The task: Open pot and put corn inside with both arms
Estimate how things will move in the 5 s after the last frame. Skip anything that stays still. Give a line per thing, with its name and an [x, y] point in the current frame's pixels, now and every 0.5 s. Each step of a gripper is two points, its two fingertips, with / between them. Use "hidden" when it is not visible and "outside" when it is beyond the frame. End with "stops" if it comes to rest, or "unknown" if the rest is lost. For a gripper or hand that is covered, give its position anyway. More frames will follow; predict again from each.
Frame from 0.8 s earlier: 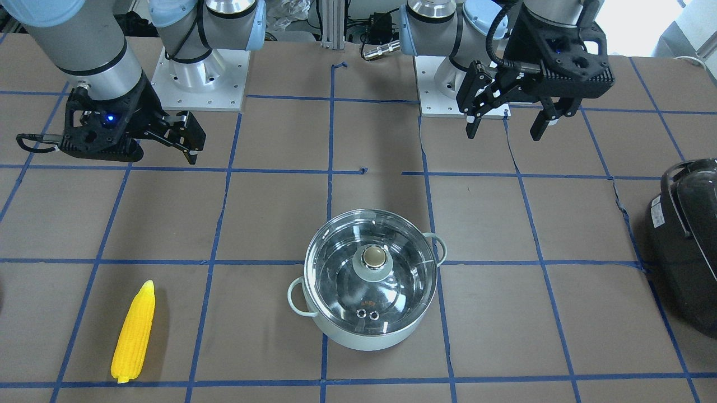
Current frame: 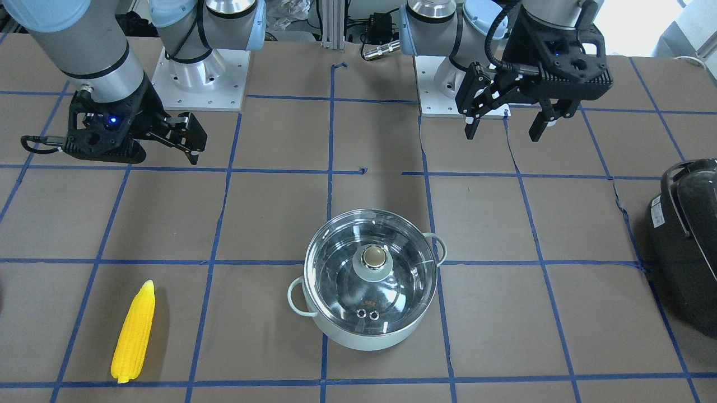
glass pot lid: [371, 270] [371, 270] [371, 270] [371, 270] [371, 270] [371, 270] [371, 270] [371, 270] [369, 271] [374, 273] [435, 279]
robot's left gripper: [529, 139]/[470, 137] [527, 139]/[469, 137] [524, 141]/[467, 139] [522, 147]/[465, 145] [495, 177]/[437, 178] [422, 238]/[369, 238] [406, 267]/[356, 268] [398, 264]/[349, 264] [390, 264]/[347, 262] [384, 264]/[357, 263] [425, 262]/[396, 262]
robot's right gripper: [194, 160]/[140, 156] [194, 160]/[140, 156] [193, 159]/[139, 155] [195, 159]/[141, 156] [195, 160]/[141, 156] [194, 161]/[140, 157] [186, 191]/[132, 186] [161, 249]/[110, 242] [155, 306]/[106, 299] [153, 325]/[105, 322] [160, 328]/[114, 325]

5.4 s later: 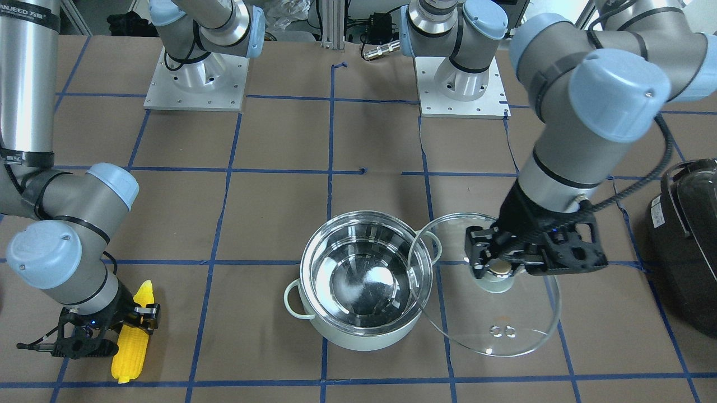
glass pot lid: [485, 284] [545, 289] stops
yellow corn cob: [133, 332] [121, 335] [205, 321] [302, 304] [363, 288] [367, 279] [366, 281] stops
robot's left gripper: [505, 271]/[477, 273] [579, 284]/[554, 285] [575, 287]/[554, 287] [565, 282]/[544, 282] [573, 280]/[543, 280] [587, 270]/[545, 271] [571, 240]/[527, 244] [538, 188]/[491, 193] [507, 153]/[453, 155] [509, 145]/[454, 146] [525, 141]/[469, 144]
robot's right gripper: [153, 329]/[122, 329] [135, 330]/[112, 330] [212, 318]/[189, 317] [330, 295]/[311, 294] [378, 280]/[361, 278] [378, 268]/[359, 266] [392, 264]/[345, 260] [334, 264]/[282, 255] [209, 222]/[150, 217] [168, 170]/[109, 163] [173, 159]/[115, 152]

